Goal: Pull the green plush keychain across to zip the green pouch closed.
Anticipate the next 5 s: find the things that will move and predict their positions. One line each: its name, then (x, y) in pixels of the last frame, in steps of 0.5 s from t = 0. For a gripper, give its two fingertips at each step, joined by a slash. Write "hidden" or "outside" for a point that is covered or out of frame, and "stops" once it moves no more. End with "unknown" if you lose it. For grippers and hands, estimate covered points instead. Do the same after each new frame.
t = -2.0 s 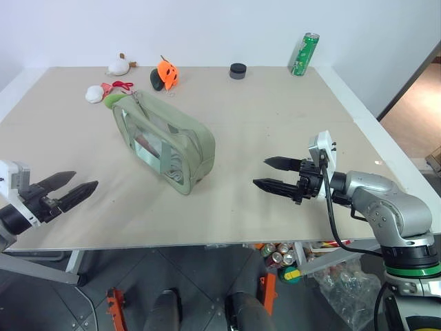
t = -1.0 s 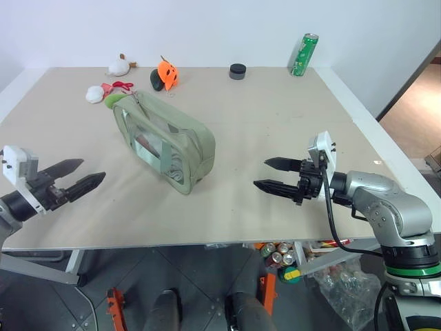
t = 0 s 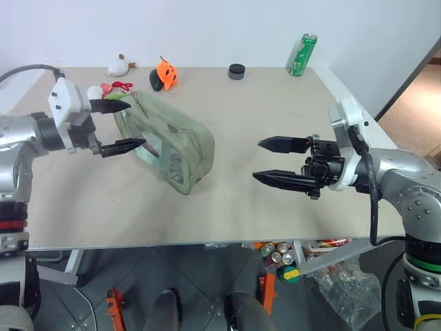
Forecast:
green pouch with clear window: (164, 141) (164, 141) (164, 141) (164, 141) (170, 141) (179, 144) (183, 150) (183, 147) (191, 156) (183, 154) (185, 154)
green plush keychain: (116, 101) (116, 101) (116, 101) hidden hidden hidden hidden (116, 145) hidden (121, 141) (123, 139)
left gripper: (132, 105)/(146, 141) (151, 112)/(157, 147) (154, 91)/(161, 130) (156, 114)/(158, 148) (161, 129)/(166, 136) (173, 130)/(178, 138) (187, 132)/(193, 140) (192, 129)/(198, 138) (204, 148)/(211, 167) (173, 65)/(186, 78) (110, 138)/(120, 148)
right gripper: (257, 143)/(252, 174) (257, 146)/(250, 177) (257, 146)/(250, 177) (257, 145)/(250, 176) (260, 143)/(253, 174) (275, 140)/(266, 170) (294, 133)/(285, 162) (279, 133)/(270, 161) (278, 132)/(269, 160) (276, 133)/(268, 161) (247, 133)/(238, 161)

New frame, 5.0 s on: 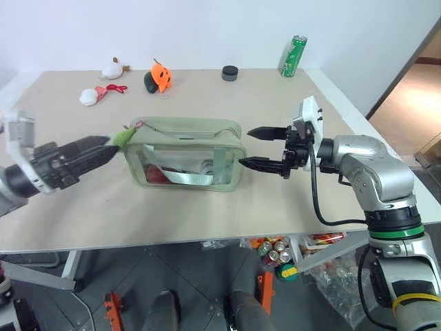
green plush keychain: (123, 139) (123, 139) (122, 138) (122, 135) (121, 133) (133, 112) (177, 126) (180, 129) stops
left gripper: (110, 138)/(120, 148) (90, 160)/(100, 163) (103, 155)/(111, 158) (113, 147)/(119, 150) (120, 141)/(124, 142) (134, 118)/(139, 120) (179, 126)/(186, 135) (163, 121)/(176, 140) (122, 146)/(136, 159) (131, 152)/(143, 162) (139, 150)/(144, 153)
right gripper: (247, 133)/(238, 161) (240, 142)/(230, 164) (240, 144)/(233, 158) (241, 147)/(235, 156) (242, 148)/(236, 154) (243, 148)/(237, 154) (243, 149)/(237, 155) (243, 149)/(237, 155) (243, 149)/(238, 155) (243, 150)/(237, 156) (249, 145)/(242, 155)

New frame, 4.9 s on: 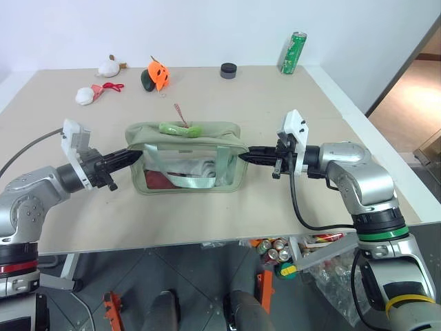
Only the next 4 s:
green pouch with clear window: (187, 157) (192, 157) (196, 158) (198, 159) (199, 159) (200, 159) (206, 162) (207, 162) (203, 160)
green plush keychain: (181, 130) (187, 132) (192, 132) (194, 132) (192, 131) (214, 128) (260, 157) (267, 179) (261, 179)
left gripper: (139, 150)/(143, 152) (143, 152)/(148, 154) (148, 154)/(153, 156) (150, 154)/(155, 156) (152, 156)/(156, 158) (154, 157)/(159, 159) (161, 160)/(166, 162) (161, 159)/(168, 163) (154, 154)/(168, 163)
right gripper: (243, 149)/(238, 156) (272, 131)/(258, 154) (218, 116)/(209, 151) (199, 114)/(192, 151) (200, 129)/(195, 137) (223, 122)/(219, 130) (267, 154)/(264, 159) (276, 168)/(271, 177) (291, 149)/(278, 170)

